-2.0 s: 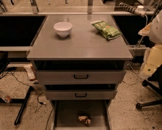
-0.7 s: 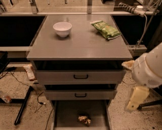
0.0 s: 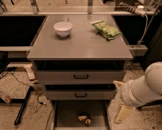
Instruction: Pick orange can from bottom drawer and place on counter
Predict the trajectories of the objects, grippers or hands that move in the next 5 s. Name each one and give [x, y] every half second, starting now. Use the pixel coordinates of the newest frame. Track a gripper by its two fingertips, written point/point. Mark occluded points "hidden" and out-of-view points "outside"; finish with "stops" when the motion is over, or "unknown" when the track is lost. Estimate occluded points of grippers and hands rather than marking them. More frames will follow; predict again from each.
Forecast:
robot gripper: [113, 82]/[116, 123] [114, 81]/[116, 121] [115, 81]/[116, 119] [116, 81]/[115, 116] [118, 78]/[116, 108] [115, 79]/[115, 109] [110, 86]/[113, 117] [108, 90]/[111, 119] [107, 95]/[109, 122] [103, 100]/[105, 126] [98, 106]/[101, 129]

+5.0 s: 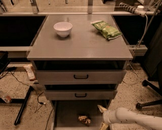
robot gripper: [98, 106]/[101, 129] [97, 107]/[98, 129] [96, 107]/[95, 129] [93, 106]/[92, 129] [92, 107]/[90, 129] [91, 108]/[89, 129] [89, 110]/[87, 129] [89, 111]/[86, 129] [88, 114]/[85, 127] [87, 115]/[85, 124] [87, 116]/[85, 125]

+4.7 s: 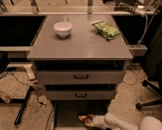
crushed orange can: [85, 120] [85, 120] [87, 119] [89, 116] [92, 114] [95, 108] [98, 102] [99, 101] [102, 93] [104, 84] [108, 73]
robot gripper: [87, 115]/[85, 124] [87, 116]/[85, 125] [89, 115]/[87, 124] [92, 112]/[90, 122] [95, 110]/[93, 120] [98, 103]/[96, 114] [101, 97]/[99, 109] [102, 96]/[100, 108] [104, 88]/[103, 101] [107, 78]/[106, 91] [111, 67]/[110, 81]

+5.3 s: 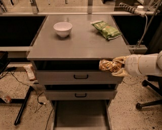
crushed orange can: [110, 66] [108, 58] [103, 46] [96, 35] [94, 32] [93, 32] [93, 34] [94, 36] stops
robot gripper: [113, 60]/[112, 74] [110, 51]/[110, 66] [105, 38]/[106, 54] [98, 28]/[98, 43] [97, 25]/[95, 39] [97, 26]/[93, 39] [98, 28]/[93, 39] [99, 31]/[94, 41] stops

